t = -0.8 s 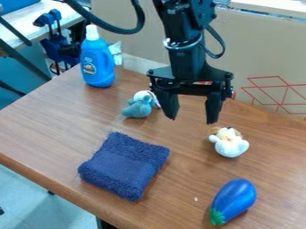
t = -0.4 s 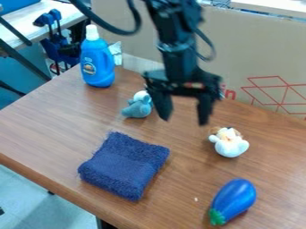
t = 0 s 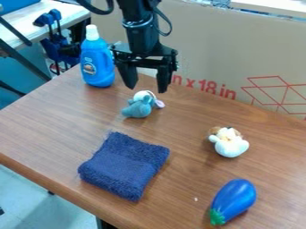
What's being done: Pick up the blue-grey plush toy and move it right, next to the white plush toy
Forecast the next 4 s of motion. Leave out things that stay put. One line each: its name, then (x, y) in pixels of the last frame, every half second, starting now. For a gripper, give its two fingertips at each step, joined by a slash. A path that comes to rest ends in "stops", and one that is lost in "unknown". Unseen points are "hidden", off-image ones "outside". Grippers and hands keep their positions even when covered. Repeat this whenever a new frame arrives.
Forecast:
blue-grey plush toy: (142, 105) (142, 105) (140, 105) (138, 105) (175, 106) (204, 110) (210, 115) (199, 115) (192, 114)
black robot gripper: (131, 88)/(162, 93) (129, 100)/(156, 105) (128, 106)/(150, 109) (127, 110)/(147, 111) (163, 109)/(182, 111) (192, 113)/(210, 117) (198, 119)/(217, 124) (187, 119)/(207, 123) (180, 117)/(200, 121)

